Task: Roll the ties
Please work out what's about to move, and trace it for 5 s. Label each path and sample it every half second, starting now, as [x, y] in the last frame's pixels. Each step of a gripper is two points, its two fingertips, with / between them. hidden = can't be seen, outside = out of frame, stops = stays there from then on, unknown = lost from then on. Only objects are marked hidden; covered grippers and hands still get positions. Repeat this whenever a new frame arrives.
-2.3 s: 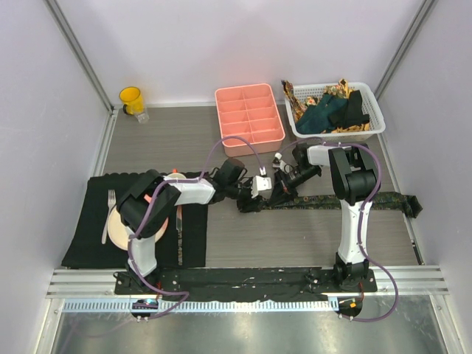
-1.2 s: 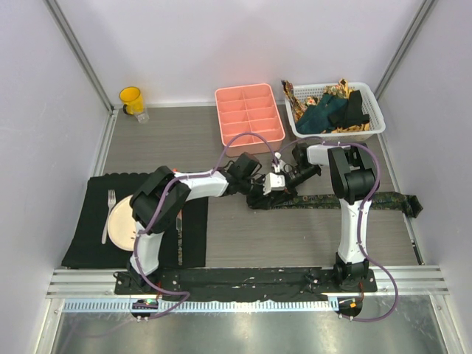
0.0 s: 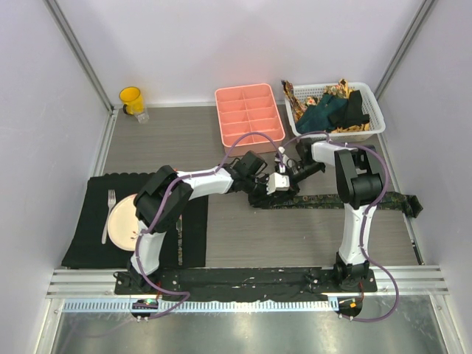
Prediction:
robot's left gripper: [268, 200]/[268, 207] [268, 200]/[268, 207] [268, 200]/[268, 207] [267, 199]/[268, 206] [267, 198]/[267, 205] [266, 196]/[267, 207] [260, 193]/[262, 214] [258, 181]/[261, 202] [264, 192]/[266, 212] [260, 200]/[262, 216] [258, 199]/[260, 214]
robot's right gripper: [269, 199]/[272, 202] [272, 201]/[272, 201] [270, 200]/[274, 203] [269, 199]/[270, 200] [267, 198]/[270, 199] [271, 201]/[271, 201] [273, 203]/[273, 203] [273, 205]/[273, 205] [273, 205]/[273, 205] [269, 207]/[269, 207] [265, 208]/[265, 209]

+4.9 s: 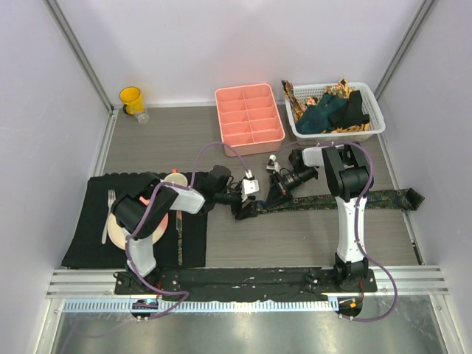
robot's left gripper: [256, 199]/[258, 215] [263, 206]/[263, 211] [261, 204]/[261, 209] [259, 203]/[260, 208] [259, 200]/[260, 213] [265, 200]/[266, 206] [259, 203]/[259, 208] [258, 202]/[259, 208] stops
robot's right gripper: [265, 208]/[265, 209] [265, 208]/[265, 208] [265, 203]/[269, 205] [261, 204]/[262, 204] [266, 204]/[266, 204] [267, 204]/[267, 204] [272, 197]/[276, 200] [282, 190]/[293, 192] [305, 202]/[311, 195] [311, 199]/[312, 197] [310, 204]/[312, 201]

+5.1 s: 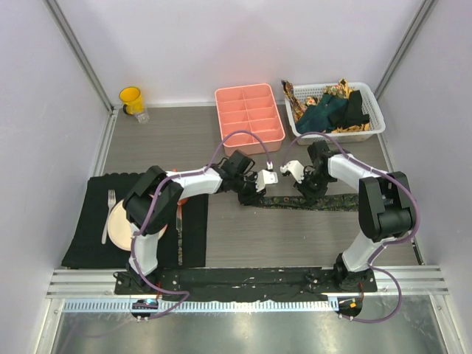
robot's left gripper: [258, 199]/[258, 204] [255, 199]/[255, 204] [254, 199]/[255, 205] [254, 199]/[254, 204] [253, 199]/[253, 204] [252, 198]/[252, 203] [247, 192]/[249, 208] [248, 192]/[252, 207] [256, 196]/[257, 205] stops
robot's right gripper: [311, 204]/[312, 202] [311, 204]/[312, 202] [305, 201]/[311, 194] [277, 191]/[284, 191] [254, 195]/[261, 198] [253, 196]/[254, 197] [257, 198]/[257, 198] [259, 199]/[259, 199] [259, 200]/[259, 200] [261, 196]/[266, 199] [260, 196]/[265, 200]

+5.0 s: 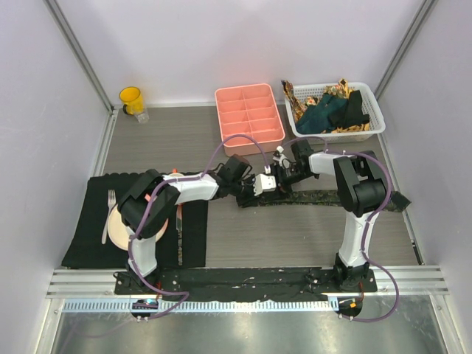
robot's left gripper: [256, 197]/[257, 205] [255, 197]/[257, 204] [255, 197]/[257, 204] [256, 197]/[257, 204] [244, 177]/[252, 199] [256, 182]/[260, 202] [265, 192]/[267, 206] [262, 201]/[263, 207] stops
robot's right gripper: [260, 196]/[265, 200] [258, 196]/[264, 200] [257, 194]/[262, 197] [260, 199]/[260, 199] [265, 202]/[266, 202] [266, 201]/[267, 201] [267, 201]/[267, 201] [276, 198]/[278, 199] [269, 199]/[272, 202] [263, 201]/[266, 203] [265, 203]/[265, 203]

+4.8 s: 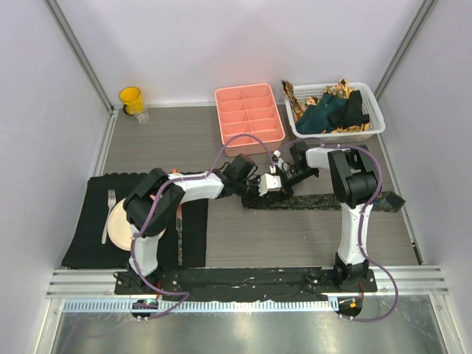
dark green patterned tie: [335, 202] [335, 202] [335, 202] [335, 202] [335, 202] [335, 201] [334, 201] [333, 201] [331, 201] [328, 200] [325, 200]
robot's right gripper: [264, 202]/[266, 203] [266, 204]/[266, 204] [266, 204]/[266, 204] [266, 204]/[266, 204] [266, 200]/[269, 202] [264, 196]/[268, 198] [270, 200]/[270, 200] [276, 203]/[276, 203] [268, 201]/[268, 201] [264, 200]/[272, 205] [261, 199]/[268, 204]

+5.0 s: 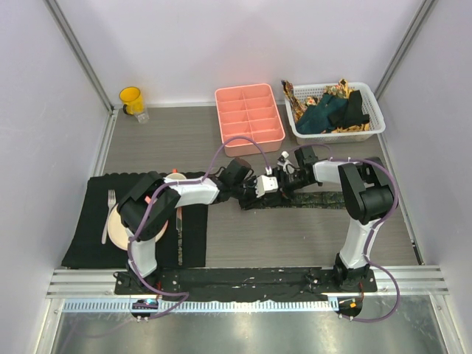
robot's left gripper: [259, 199]/[261, 207] [259, 199]/[261, 207] [258, 197]/[261, 212] [263, 196]/[267, 210] [263, 201]/[264, 209] [264, 201]/[264, 209] [260, 197]/[262, 213] [268, 196]/[270, 213] [269, 201]/[269, 211] [267, 199]/[267, 208] [266, 198]/[267, 206]
robot's right gripper: [261, 199]/[267, 204] [261, 196]/[265, 199] [269, 200]/[269, 200] [270, 200]/[270, 200] [268, 194]/[275, 199] [265, 202]/[267, 203] [275, 207]/[275, 207] [275, 207]/[275, 207] [275, 207]/[275, 207] [276, 200]/[281, 203] [279, 200]/[284, 203]

